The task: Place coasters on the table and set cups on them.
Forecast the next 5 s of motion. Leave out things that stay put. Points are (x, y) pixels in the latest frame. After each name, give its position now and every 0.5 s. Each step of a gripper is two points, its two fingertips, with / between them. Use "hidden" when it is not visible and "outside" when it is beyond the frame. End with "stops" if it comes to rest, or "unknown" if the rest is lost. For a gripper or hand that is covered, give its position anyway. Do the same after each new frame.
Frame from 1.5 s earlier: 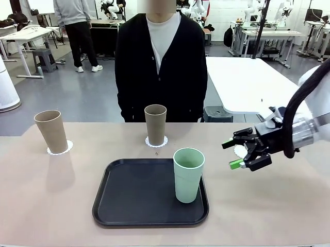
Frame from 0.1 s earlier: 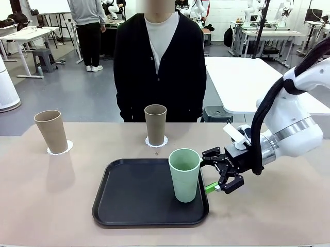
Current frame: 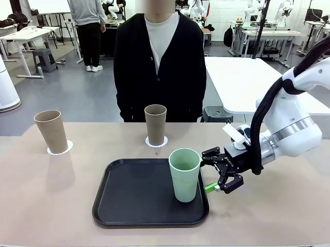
mint green cup: (185, 174) (185, 174) (186, 173) (186, 173) (185, 173) (183, 173) (183, 173) (185, 171) (197, 154) (209, 137) (226, 122)
robot's right gripper: (193, 169)/(204, 190) (192, 168)/(203, 188) (191, 167)/(201, 186) (186, 170)/(196, 189) (182, 167)/(191, 186) (179, 168)/(188, 187) (175, 170)/(184, 189) (170, 173)/(178, 188) (169, 176)/(174, 186) (195, 138)/(201, 153) (232, 95)/(237, 104)

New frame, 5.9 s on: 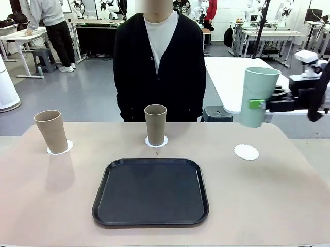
mint green cup: (258, 96) (284, 97) (268, 109) (264, 113) (260, 118) (255, 125) (250, 131) (252, 133) (254, 133) (253, 135) (253, 136)
robot's right gripper: (248, 96)/(250, 104) (276, 95)/(276, 101) (259, 107)/(262, 115) (250, 115)/(254, 124) (250, 116)/(254, 124) (243, 127)/(248, 138) (240, 129)/(246, 141) (242, 131)/(249, 143) stops

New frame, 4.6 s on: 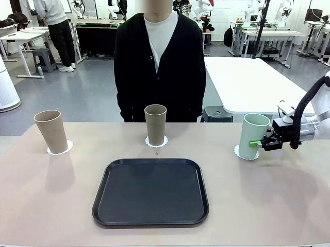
robot's right gripper: (242, 133)/(249, 144) (243, 133)/(249, 144) (244, 133)/(251, 145) (243, 132)/(252, 144) (244, 133)/(253, 145) (247, 139)/(255, 149) (251, 143)/(261, 153) (264, 145)/(274, 154) (293, 144)/(301, 153) (308, 113)/(312, 122) (329, 101)/(320, 107)

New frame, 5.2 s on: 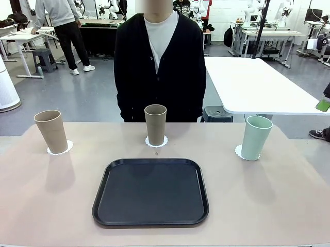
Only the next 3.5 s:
robot's right gripper: outside/(321, 109) outside/(322, 107) outside/(321, 107) outside outside outside stops

